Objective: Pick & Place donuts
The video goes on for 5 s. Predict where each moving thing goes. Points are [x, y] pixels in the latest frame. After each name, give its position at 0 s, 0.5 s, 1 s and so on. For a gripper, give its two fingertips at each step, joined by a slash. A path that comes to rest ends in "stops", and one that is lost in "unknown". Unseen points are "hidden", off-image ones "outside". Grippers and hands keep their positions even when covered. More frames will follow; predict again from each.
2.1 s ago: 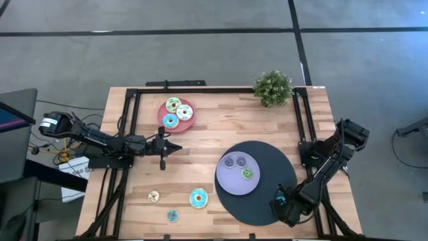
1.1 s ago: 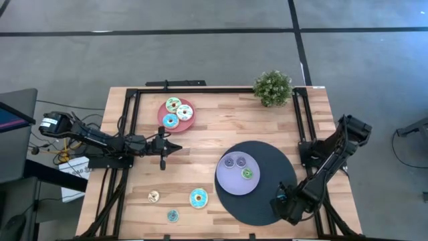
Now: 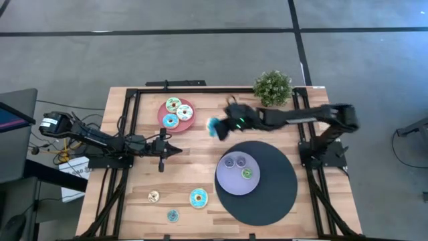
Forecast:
large blue donut: [213, 127] [198, 119] [182, 111] [170, 106] [164, 107] [164, 107] [164, 106] [164, 106] [164, 106] hidden hidden
robot's left gripper: [183, 151]/[183, 151] [183, 152]/[183, 152] [182, 154]/[182, 154] [182, 154]/[182, 154] [182, 154]/[182, 154] [182, 154]/[182, 154] [182, 154]/[182, 154] [184, 146]/[184, 146] [181, 115]/[188, 123] [167, 103]/[179, 106] [165, 106]/[177, 106]
robot's right gripper: [214, 126]/[217, 123] [178, 105]/[181, 102] [174, 103]/[177, 100] [174, 105]/[179, 102] [174, 106]/[180, 102] [182, 108]/[187, 102] [200, 121]/[205, 113] [238, 148]/[244, 140] [258, 153]/[264, 147] stops

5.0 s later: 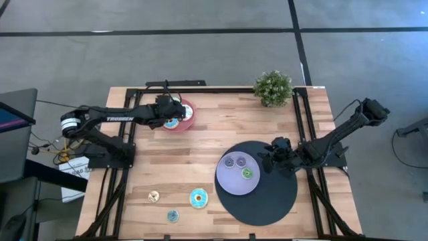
robot's left gripper: [165, 106]/[177, 106] [169, 102]/[180, 103] [162, 108]/[174, 108] [161, 109]/[173, 110] [164, 108]/[171, 108] [165, 107]/[170, 108] [165, 108]/[169, 108] [170, 107]/[173, 109] [168, 112]/[170, 113] [166, 116]/[169, 118] [166, 114]/[171, 118]

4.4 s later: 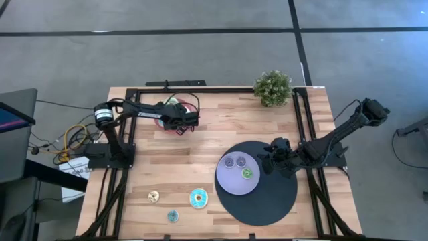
robot's left gripper: [167, 116]/[169, 118] [167, 115]/[171, 118] [164, 110]/[170, 116] [175, 121]/[180, 126] [183, 144]/[186, 149] [193, 176]/[193, 177] [193, 181]/[193, 181] [189, 184]/[189, 184] [180, 167]/[180, 167] [180, 166]/[179, 173] [184, 167]/[184, 178]

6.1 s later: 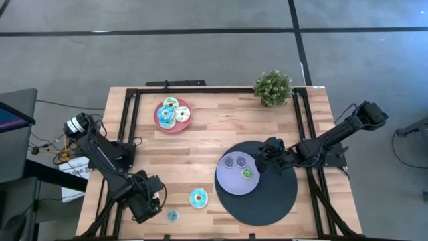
small white donut: [154, 196] [154, 196] [154, 196] [154, 196] [154, 197] [154, 197] hidden hidden [217, 168] [228, 178] [228, 179]
robot's left gripper: [154, 189]/[159, 199] [151, 184]/[158, 198] [150, 187]/[157, 200] [149, 189]/[157, 201] [149, 192]/[157, 205] [150, 193]/[156, 202] [153, 193]/[158, 201] [181, 170]/[184, 179] [216, 164]/[217, 173] [227, 171]/[227, 180] [227, 171]/[227, 180]

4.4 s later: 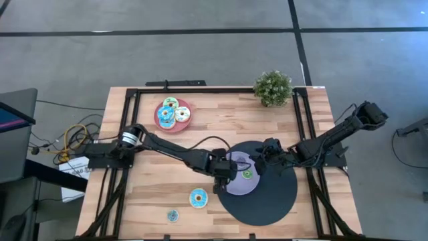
large blue donut: [199, 198] [199, 198] [199, 198] [199, 198] [199, 198] [199, 198] [199, 198] [199, 198] [199, 198] [199, 199] [193, 166]
robot's left gripper: [227, 169]/[227, 179] [227, 171]/[227, 180] [226, 171]/[226, 183] [229, 165]/[229, 179] [207, 165]/[208, 175] [193, 169]/[194, 180] [200, 179]/[199, 189] [201, 186]/[199, 196] [202, 189]/[200, 199] [202, 192]/[201, 197] [206, 183]/[205, 187]

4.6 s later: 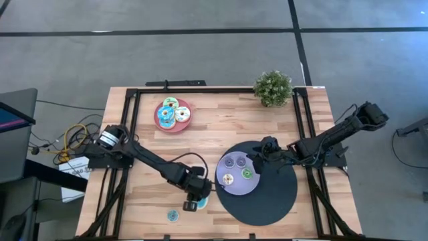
large blue donut: [199, 199] [192, 161] [185, 124] [181, 104] [182, 111] stops
robot's left gripper: [202, 192]/[201, 197] [207, 176]/[206, 180] [185, 103]/[186, 107] [182, 101]/[183, 104] [181, 107]/[183, 110] [180, 104]/[183, 109] [180, 109]/[183, 114] [173, 140]/[176, 147] [168, 151]/[170, 158] stops
robot's right gripper: [247, 156]/[252, 149] [247, 155]/[252, 149] [247, 155]/[252, 149] [247, 153]/[252, 147] [247, 154]/[252, 147] [247, 154]/[252, 147] [247, 154]/[252, 148] [247, 154]/[252, 147] [246, 151]/[247, 149] [250, 147]/[250, 146] [260, 144]/[260, 144]

